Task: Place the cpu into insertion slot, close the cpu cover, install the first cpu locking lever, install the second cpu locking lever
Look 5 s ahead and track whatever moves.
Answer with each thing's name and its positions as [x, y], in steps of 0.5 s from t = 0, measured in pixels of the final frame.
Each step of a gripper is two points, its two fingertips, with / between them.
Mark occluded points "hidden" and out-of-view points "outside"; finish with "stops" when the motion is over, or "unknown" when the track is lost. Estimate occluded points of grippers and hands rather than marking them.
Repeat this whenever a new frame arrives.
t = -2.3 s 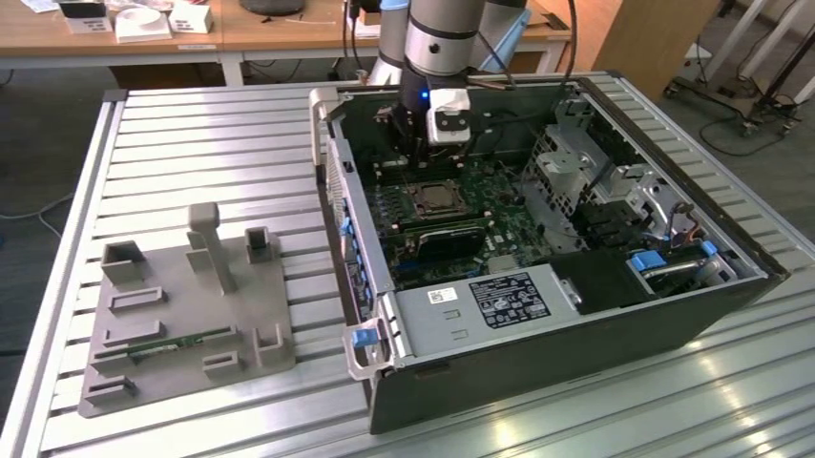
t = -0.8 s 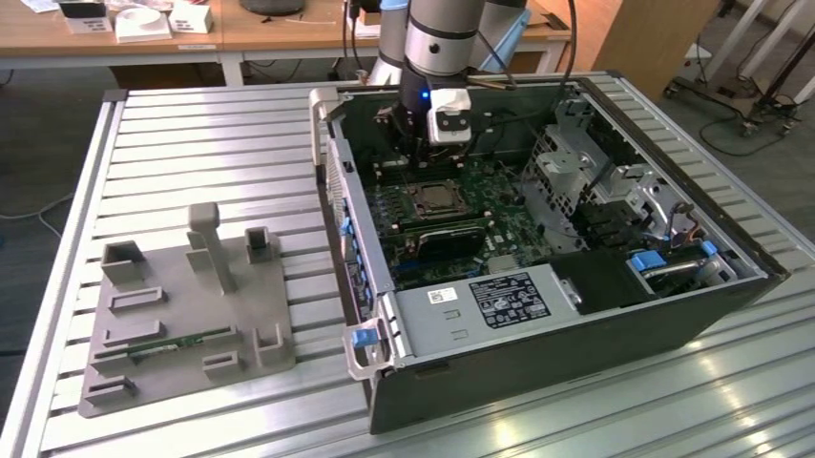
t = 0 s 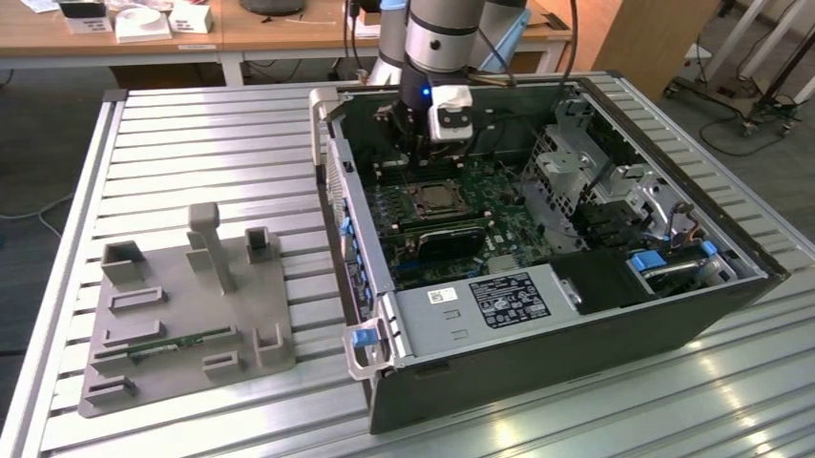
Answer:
gripper: [414, 174]/[414, 173] [414, 173]/[414, 173] [414, 173]/[413, 173] [413, 173]/[413, 173] [409, 174]/[409, 174] [404, 174]/[404, 174] [404, 174]/[404, 174] [404, 174]/[404, 174] [400, 175]/[400, 175] stops

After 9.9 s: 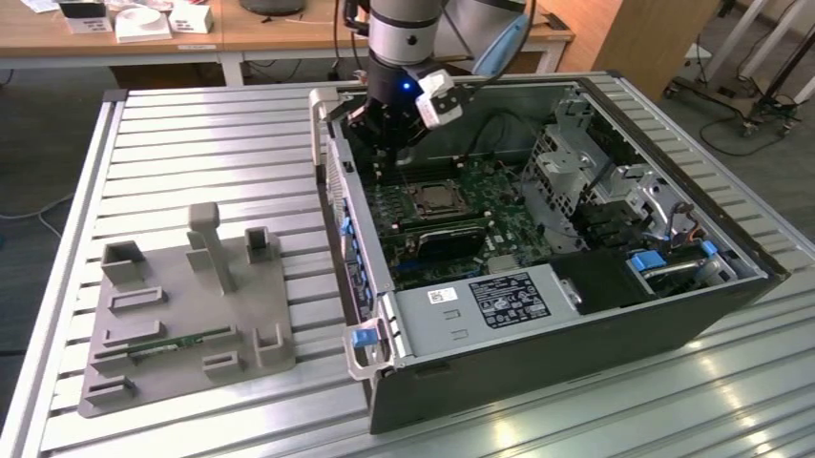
metal cpu locking lever: [400, 173] [401, 172] [402, 171] [402, 170] [404, 169] [406, 168] [408, 167] [412, 167] [420, 169] [429, 170] [429, 170]
gripper: [390, 165]/[390, 165] [392, 164]/[392, 164] [394, 164]/[394, 164] [395, 164]/[394, 164] [398, 164]/[398, 164] [402, 163]/[402, 163] [406, 163]/[406, 163] [410, 162]/[410, 162] stops

